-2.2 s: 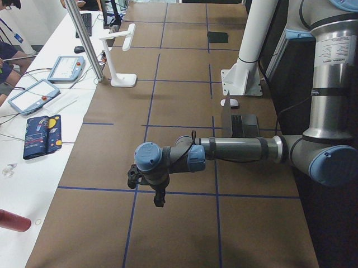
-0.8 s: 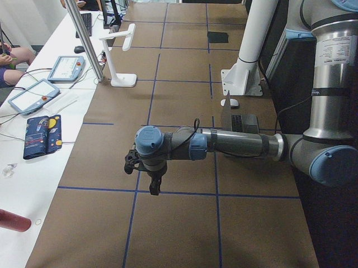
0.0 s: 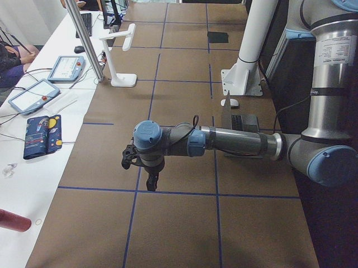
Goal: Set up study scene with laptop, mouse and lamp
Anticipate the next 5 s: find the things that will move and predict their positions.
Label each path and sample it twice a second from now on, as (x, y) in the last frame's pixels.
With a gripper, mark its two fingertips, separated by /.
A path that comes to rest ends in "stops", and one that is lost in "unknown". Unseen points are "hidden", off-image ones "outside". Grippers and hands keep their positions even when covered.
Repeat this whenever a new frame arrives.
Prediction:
robot's left gripper: (155, 187)/(159, 167) (148, 174)/(149, 154) (166, 139)/(161, 122) (199, 110)/(188, 97) (213, 103)/(198, 96) (223, 105)/(207, 101) (229, 108)/(212, 106) (235, 110)/(218, 108) (238, 111)/(221, 110) (238, 114)/(222, 113) (230, 116)/(225, 115)

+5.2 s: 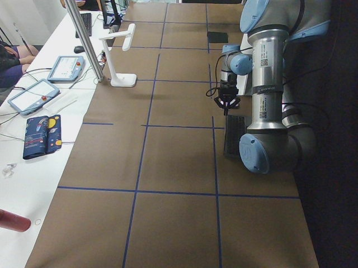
grey open laptop: (240, 133) (224, 135) (208, 136) (190, 127) (174, 112) (168, 95) (166, 90) (165, 85) (164, 82) stops
robot's left gripper: (226, 115)/(225, 115) (215, 116)/(214, 116) (197, 113)/(196, 113) (174, 103)/(173, 103) (160, 87)/(160, 87) (154, 70)/(154, 70) (152, 62)/(152, 62) (151, 62)/(151, 62) (152, 62)/(151, 62) (159, 60)/(148, 58) (166, 59)/(153, 56)

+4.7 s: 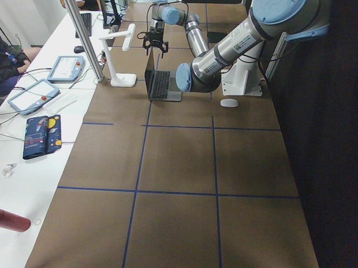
robot's left gripper: (162, 59)/(149, 56) (172, 61)/(159, 57) (192, 70)/(182, 63) (202, 74)/(193, 66) (204, 78)/(198, 69) (204, 86)/(202, 76) stops
robot's right gripper: outside outside (182, 8)/(184, 4) (190, 18)/(192, 13) (198, 26)/(200, 22) (204, 32)/(205, 27) (210, 36)/(212, 30) (212, 34)/(213, 29) (214, 35)/(215, 29) (215, 35)/(216, 30) (216, 35)/(216, 33)

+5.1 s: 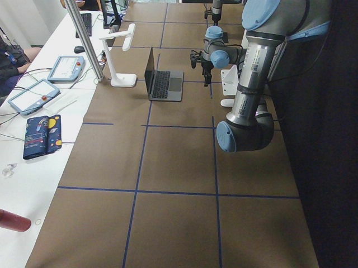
black mouse pad: (218, 37) (212, 41) (207, 45) (200, 49) (188, 55) (176, 60) (173, 61) stops
robot's left gripper: (206, 86)/(204, 76) (206, 86)/(204, 75) (206, 87)/(204, 76) (207, 89)/(204, 78) (208, 89)/(205, 78) (209, 88)/(206, 77) (209, 88)/(206, 77) (211, 90)/(208, 79) (219, 93)/(218, 82) (226, 99)/(225, 90) (229, 104)/(229, 95)
robot's right gripper: (216, 34)/(216, 33) (215, 34)/(215, 34) (209, 40)/(209, 40) (199, 45)/(199, 45) (187, 52)/(187, 52) (174, 56)/(174, 56) (170, 56)/(170, 56) (168, 54)/(170, 51) (164, 44)/(167, 40) (165, 35)/(167, 29) (165, 32)/(166, 27)

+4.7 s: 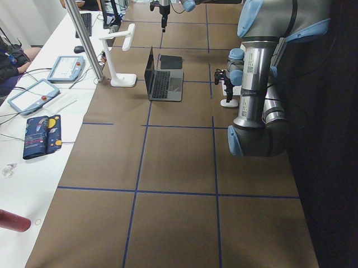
white computer mouse: (229, 103) (229, 103) (229, 103) (229, 103) (229, 103) (228, 102) (223, 98) (216, 92) (201, 77) (189, 70) (179, 64)
robot's left gripper: (228, 102)/(227, 92) (231, 106)/(230, 97) (233, 107)/(232, 98) (232, 108)/(231, 99) (230, 107)/(229, 98) (228, 107)/(227, 98) (226, 104)/(226, 98) (215, 96)/(214, 90) (198, 80)/(199, 74) (183, 67)/(183, 61) (173, 60)/(173, 55)
robot's right gripper: (165, 33)/(167, 27) (165, 32)/(166, 26) (165, 32)/(166, 26) (165, 32)/(166, 26) (165, 32)/(167, 26) (165, 32)/(167, 26) (165, 31)/(166, 26) (167, 26)/(168, 21) (173, 16)/(173, 10) (181, 6)/(181, 1) (184, 5)/(183, 0)

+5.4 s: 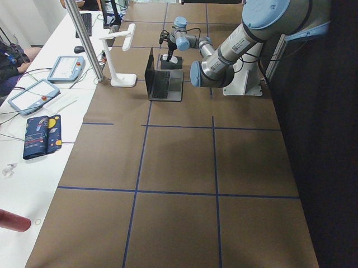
robot's left gripper: (168, 61)/(169, 56) (167, 60)/(168, 54) (167, 59)/(169, 50) (169, 62)/(170, 52) (174, 72)/(176, 62) (171, 84)/(174, 74) (164, 102)/(168, 91) (152, 133)/(158, 120) (149, 173)/(155, 155) (155, 200)/(159, 180) (162, 210)/(165, 188)
robot's right gripper: (184, 5)/(183, 0) (184, 5)/(183, 0) (183, 4)/outside (183, 3)/outside (187, 0)/outside stops

